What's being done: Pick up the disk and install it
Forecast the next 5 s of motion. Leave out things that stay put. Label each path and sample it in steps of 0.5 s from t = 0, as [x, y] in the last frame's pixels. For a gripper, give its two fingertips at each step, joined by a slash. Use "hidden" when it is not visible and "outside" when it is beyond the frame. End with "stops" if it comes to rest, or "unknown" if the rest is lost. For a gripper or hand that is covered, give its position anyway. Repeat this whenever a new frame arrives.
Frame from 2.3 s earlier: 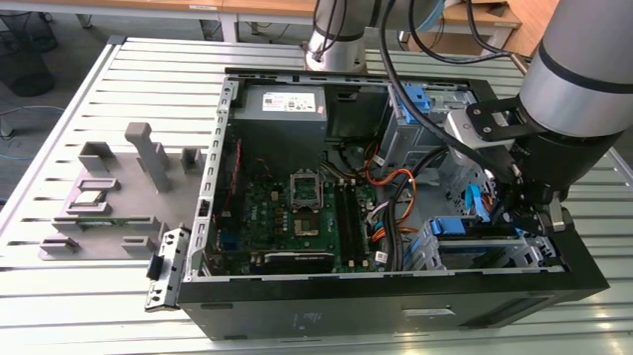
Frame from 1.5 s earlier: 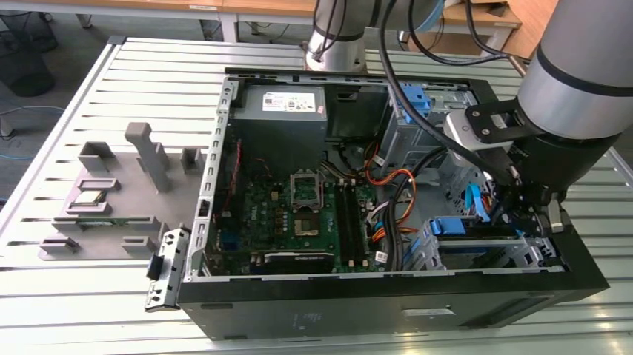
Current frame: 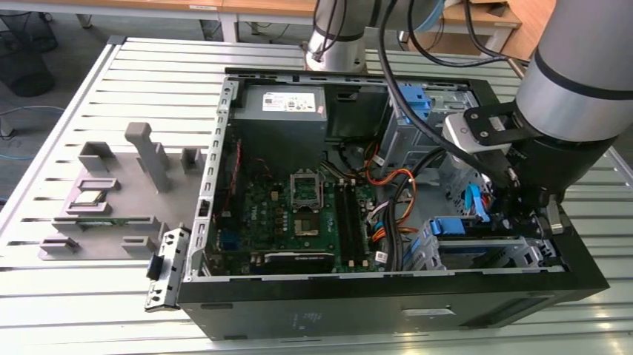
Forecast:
gripper: [500, 214]/[504, 224] [499, 211]/[506, 226] [503, 207]/[510, 222] [507, 203]/[515, 218] [511, 198]/[519, 213] [511, 198]/[519, 213] [504, 199]/[512, 214] [491, 200]/[499, 216] [480, 201]/[486, 216] [475, 201]/[481, 217] [474, 200]/[481, 216]

